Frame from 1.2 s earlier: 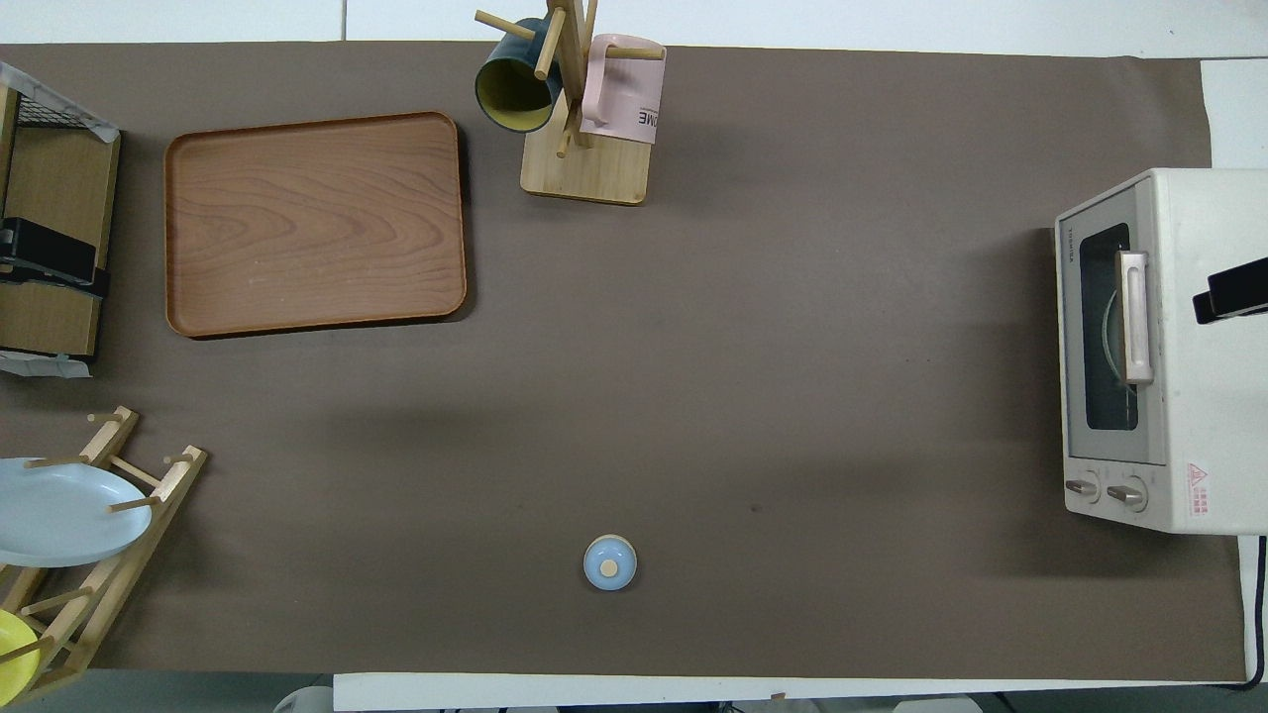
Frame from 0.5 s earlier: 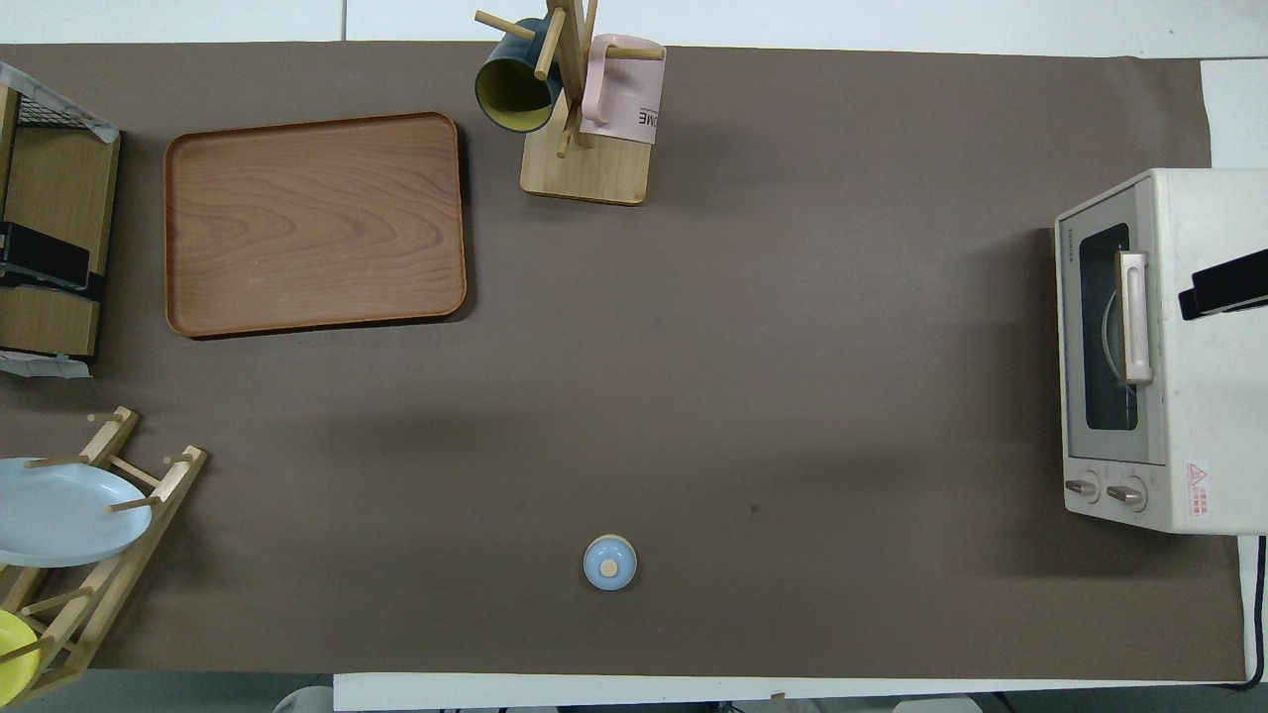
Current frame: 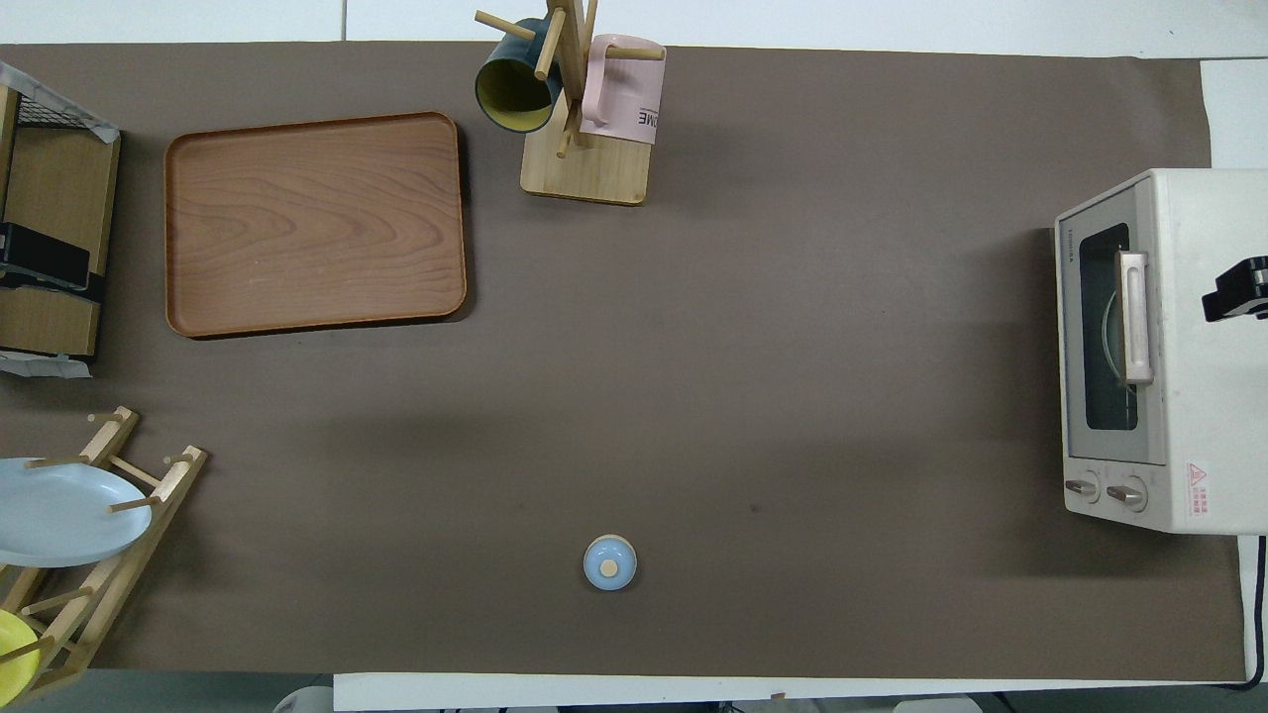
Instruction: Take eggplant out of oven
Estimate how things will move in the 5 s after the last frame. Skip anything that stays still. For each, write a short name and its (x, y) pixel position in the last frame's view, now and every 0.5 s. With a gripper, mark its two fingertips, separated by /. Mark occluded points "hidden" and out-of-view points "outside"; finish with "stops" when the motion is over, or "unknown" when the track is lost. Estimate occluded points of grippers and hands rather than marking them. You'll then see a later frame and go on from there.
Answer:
oven door with glass window: (1107, 325) (1107, 325) (1100, 325) (1043, 328) (1004, 336) stops
pale green plate: hidden hidden hidden (1098, 341) (1098, 341) (1098, 341) (1098, 341) hidden (813, 331) (626, 356) (592, 366)
dark purple eggplant: hidden hidden hidden hidden (1082, 339) hidden hidden hidden hidden (652, 353) (616, 360)
robot's left gripper: (89, 289)/outside (89, 289)/outside (89, 290)/outside (89, 290)/outside (89, 290)/outside (89, 290)/outside (89, 290)/outside (89, 290)/outside (89, 290)/outside (66, 302)/outside (259, 373)/(165, 369)
robot's right gripper: (1254, 304)/(1208, 307) (1130, 302)/(1128, 302) (1137, 310)/(1136, 310) (998, 295)/(997, 295) (908, 288)/(904, 289) (1016, 293)/(972, 289) (1038, 325)/(1000, 324) (1001, 323)/(998, 323) (713, 319)/(711, 318) (545, 349)/(543, 349) (658, 267)/(625, 259)

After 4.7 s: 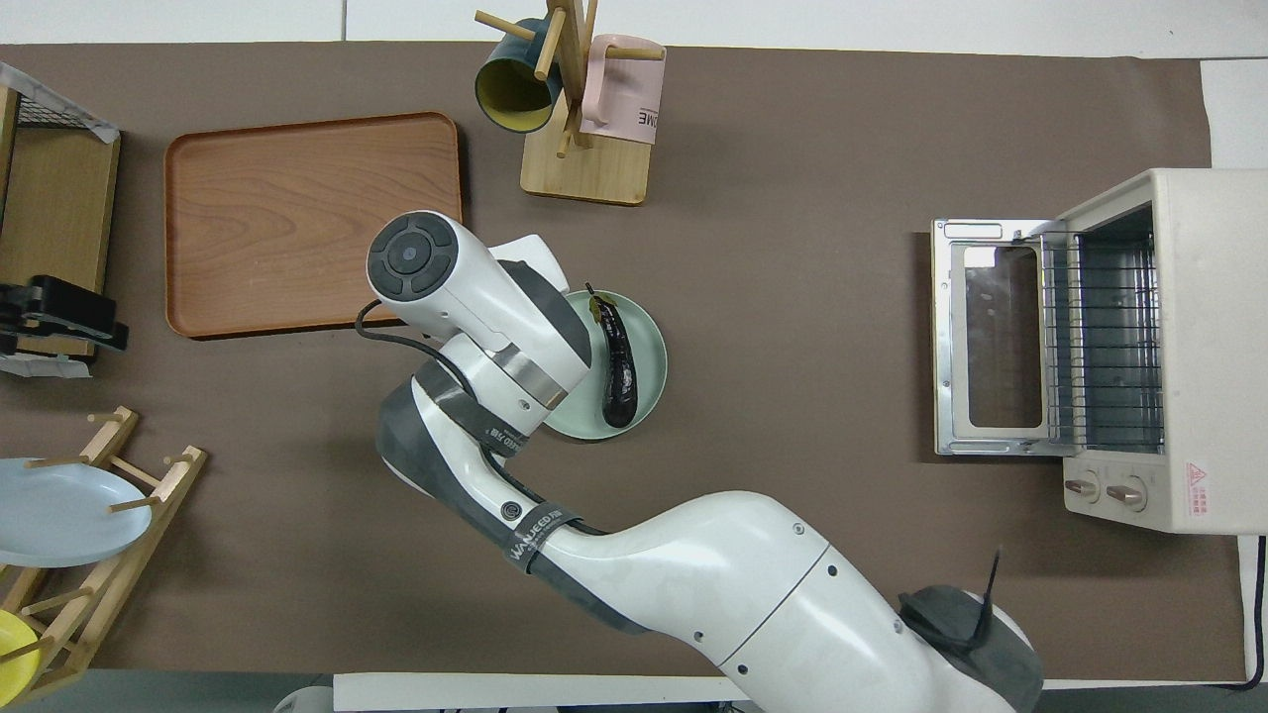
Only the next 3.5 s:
oven door with glass window: (1001, 337) (1001, 337) (1001, 337) (1010, 334) (1090, 326) (1107, 325) stops
dark purple eggplant: (616, 360) (616, 360) (616, 360) (615, 362) (521, 319) (356, 253) (293, 227) (291, 226)
robot's left gripper: (117, 337)/(13, 342) (446, 371)/(362, 374) (637, 357)/(567, 368) (623, 357)/(589, 363) (552, 324)/(529, 329) (356, 246)/(332, 248) (319, 221)/(272, 222) (204, 261)/(111, 265)
robot's right gripper: (533, 344)/(510, 338) (810, 240)/(787, 236) (916, 327)/(916, 327) (935, 329)/(935, 329) (1104, 303)/(1098, 304) outside/(1209, 288) outside/(1221, 294) outside/(1202, 297)

